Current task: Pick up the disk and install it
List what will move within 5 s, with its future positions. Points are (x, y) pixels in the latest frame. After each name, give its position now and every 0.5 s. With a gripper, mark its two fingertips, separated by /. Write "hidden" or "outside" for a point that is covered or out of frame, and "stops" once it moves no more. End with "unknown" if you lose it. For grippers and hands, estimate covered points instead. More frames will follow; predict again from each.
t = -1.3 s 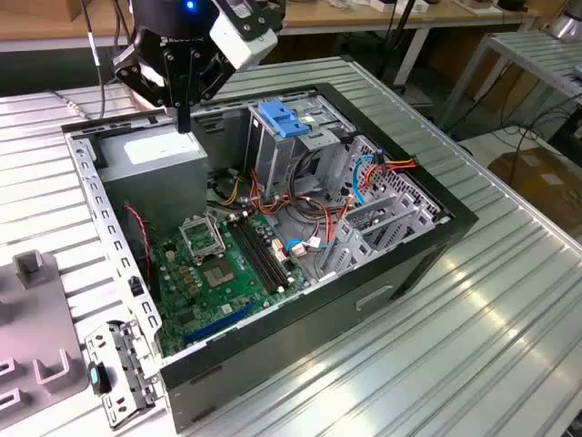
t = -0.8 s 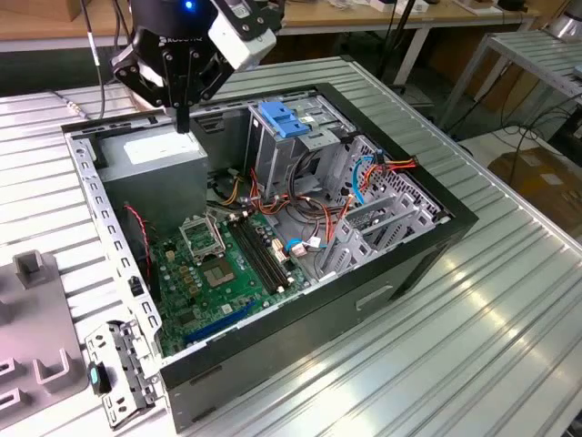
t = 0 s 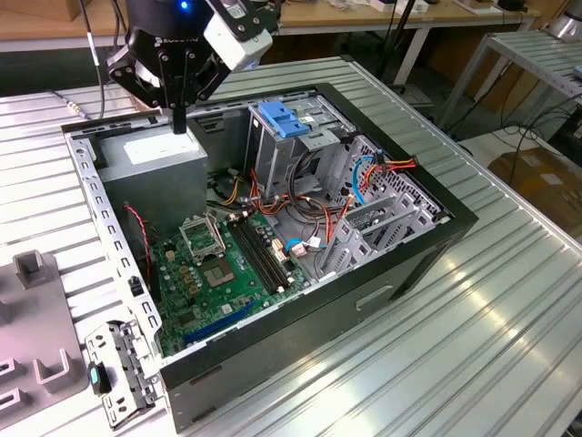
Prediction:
gripper: (181, 132)/(181, 132) (180, 132)/(180, 132) (180, 132)/(179, 132) (179, 133)/(178, 133) (178, 133)/(177, 133) (177, 133)/(177, 133) (176, 134)/(176, 134) (174, 134)/(174, 134) (171, 135)/(170, 135) (168, 136)/(167, 136) (163, 137)/(162, 137)

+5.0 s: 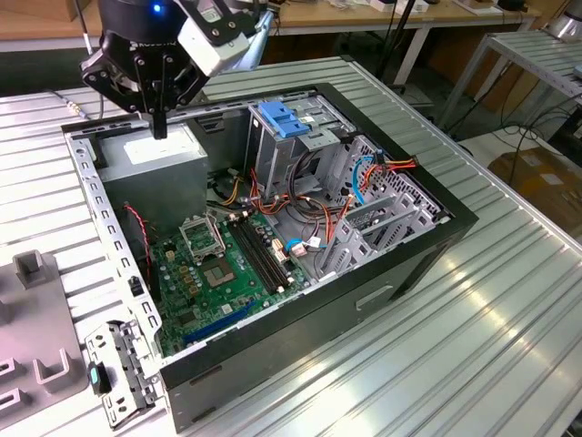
gripper: (163, 137)/(162, 137) (160, 138)/(159, 138) (157, 138)/(157, 139) (155, 139)/(154, 139) (152, 140)/(151, 140) (149, 141)/(148, 141) (146, 142)/(146, 142) (143, 143)/(143, 143) (141, 143)/(140, 144) (137, 144)/(137, 144) (134, 145)/(133, 146)

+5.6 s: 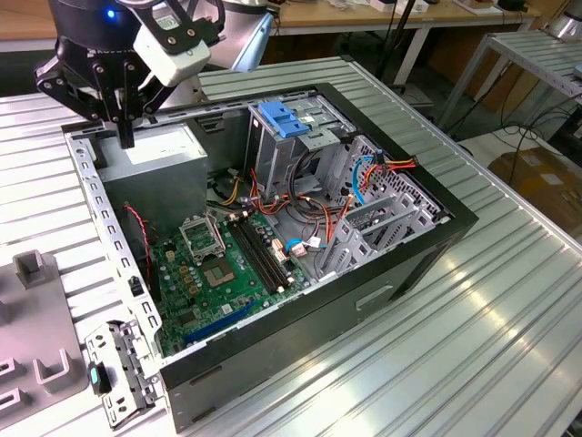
gripper: (130, 147)/(129, 147) (127, 148)/(126, 148) (123, 148)/(123, 149) (120, 150)/(119, 150) (117, 150)/(116, 151) (114, 151)/(113, 152) (108, 153)/(107, 153) (98, 154)/(98, 154) (88, 153)/(88, 153) (83, 153)/(82, 153) (74, 154)/(73, 154)

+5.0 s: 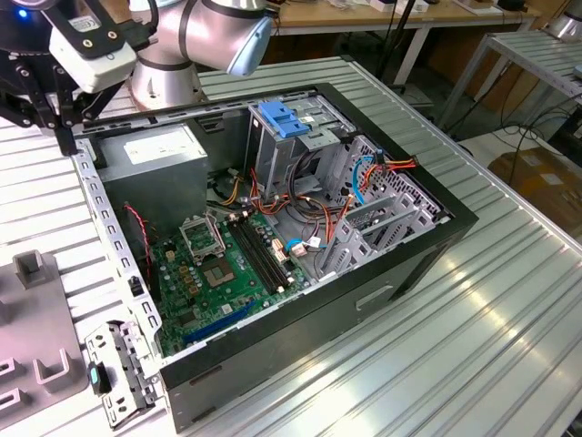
gripper: (74, 154)/(73, 154) (63, 155)/(63, 155) (56, 156)/(55, 156) (48, 157)/(47, 158) (39, 159)/(39, 159) (33, 160)/(32, 160) (24, 162)/(24, 162) (16, 163)/(15, 163) (7, 165)/(7, 165) outside outside

